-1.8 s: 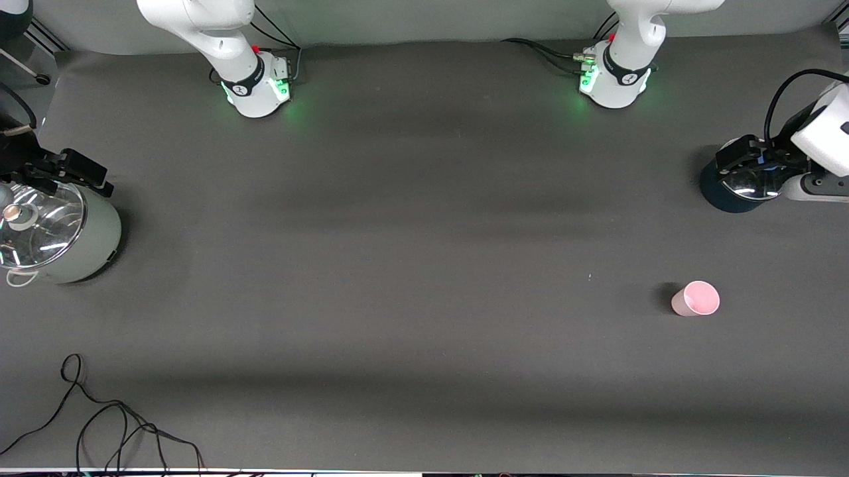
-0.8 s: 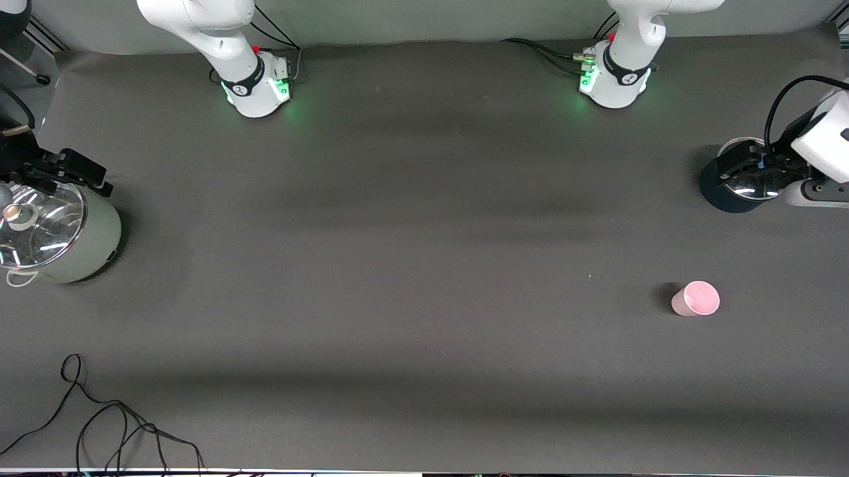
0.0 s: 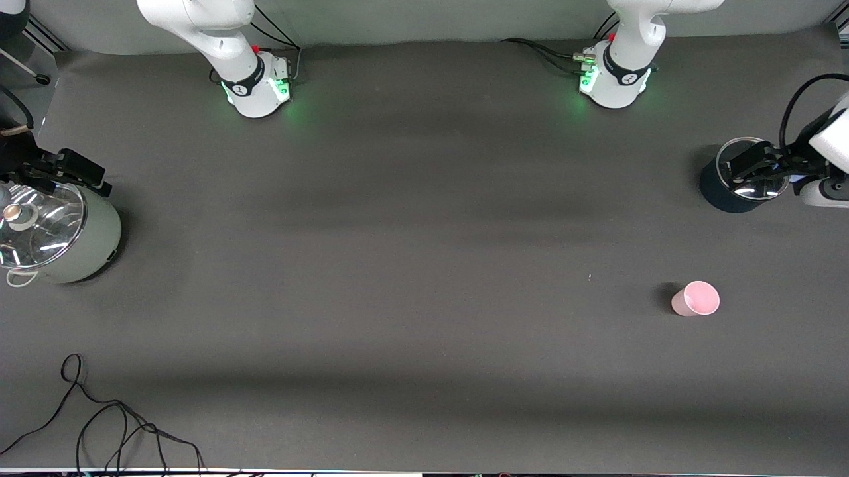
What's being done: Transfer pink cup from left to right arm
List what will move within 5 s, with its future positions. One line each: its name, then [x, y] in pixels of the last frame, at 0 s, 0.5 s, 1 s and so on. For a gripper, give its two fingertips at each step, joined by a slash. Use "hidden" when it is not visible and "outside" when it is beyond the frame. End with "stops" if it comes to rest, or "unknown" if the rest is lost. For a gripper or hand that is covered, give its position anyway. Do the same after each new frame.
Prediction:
robot's left gripper: [733, 186]/[793, 189] [787, 200]/[845, 220] [792, 229]/[831, 265] [773, 260]/[795, 300] [744, 279]/[763, 317] [720, 283]/[738, 318] [708, 280]/[726, 315] [698, 280]/[715, 314] [689, 284]/[706, 318] [678, 287]/[694, 321] [679, 294]/[691, 320]

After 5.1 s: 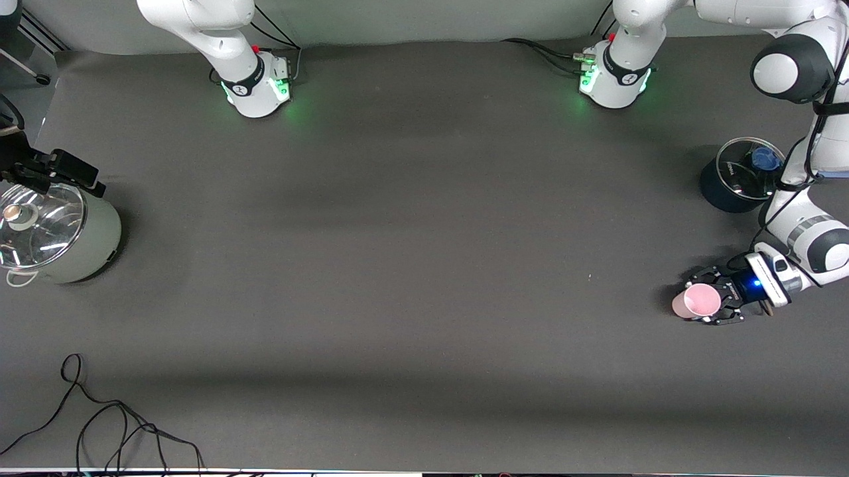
pink cup: [696, 301] [702, 310] [692, 336] [652, 361] [554, 326] [453, 243] [395, 187] [398, 190] stops
robot's left gripper: [679, 295]/[691, 320] [684, 300]/[697, 324] [674, 327]/[687, 354] [627, 351]/[645, 381] [527, 318]/[549, 346] [440, 237]/[460, 266] [384, 177]/[399, 205] [391, 186]/[408, 214] stops
robot's right gripper: [50, 189]/[101, 192] [50, 189]/[101, 192] [50, 190]/[101, 193] [57, 192]/[107, 195] [67, 191]/[117, 194] [68, 191]/[117, 194] [85, 187]/[128, 197] [146, 171]/[178, 195] [234, 169]/[256, 206] [321, 158]/[343, 197] [365, 151]/[392, 186]

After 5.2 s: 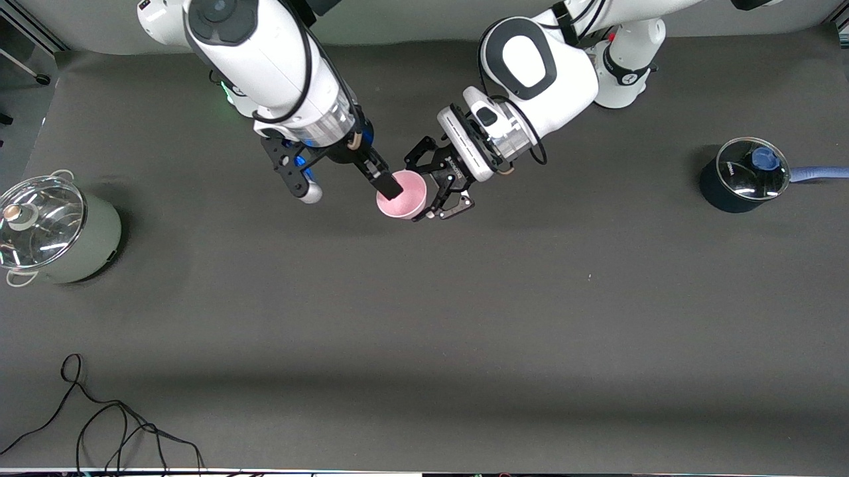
pink cup: [402, 195] [402, 195] [401, 196] [400, 197] [359, 201] [271, 208] [183, 215] [175, 235] [196, 253] [219, 263] [229, 267]
robot's left gripper: [394, 190]/[412, 219] [394, 191]/[412, 219] [394, 191]/[412, 220] [394, 191]/[412, 219] [395, 185]/[422, 226] [408, 199]/[437, 240] [471, 257]/[506, 294] [490, 268]/[522, 306] [502, 267]/[530, 306] [513, 261]/[535, 304] [564, 233]/[573, 276]
robot's right gripper: [370, 158]/[397, 193] [379, 166]/[402, 196] [391, 182]/[398, 190] [393, 185]/[395, 187] [376, 197]/[377, 199] [304, 209]/[306, 210] [170, 208]/[172, 209] [151, 235]/[153, 235] [185, 251]/[187, 251] [208, 261]/[209, 262] [213, 265]/[220, 266]

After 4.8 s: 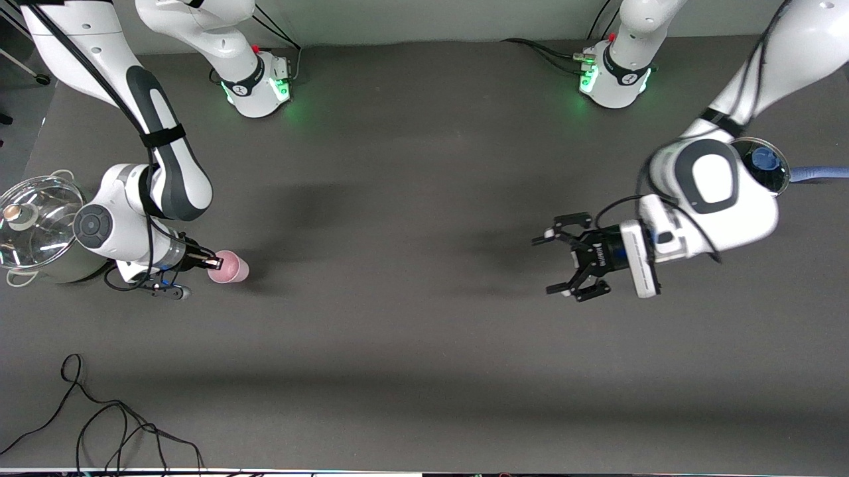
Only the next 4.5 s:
robot's left gripper: [531, 246]/[545, 291] [603, 214]/[610, 256] [673, 188]/[694, 219] [742, 182]/[778, 206] [805, 172]/outside [795, 162]/outside [773, 163]/[837, 168] [744, 161]/[808, 167] [728, 166]/[789, 173] [727, 173]/[787, 181]
robot's right gripper: [215, 265]/[216, 265] [205, 263]/[224, 268] [174, 247]/[208, 254] [112, 194]/[153, 199] [70, 165]/[116, 172] [74, 171]/[119, 178] [75, 175]/[122, 182] [78, 196]/[128, 199] stops

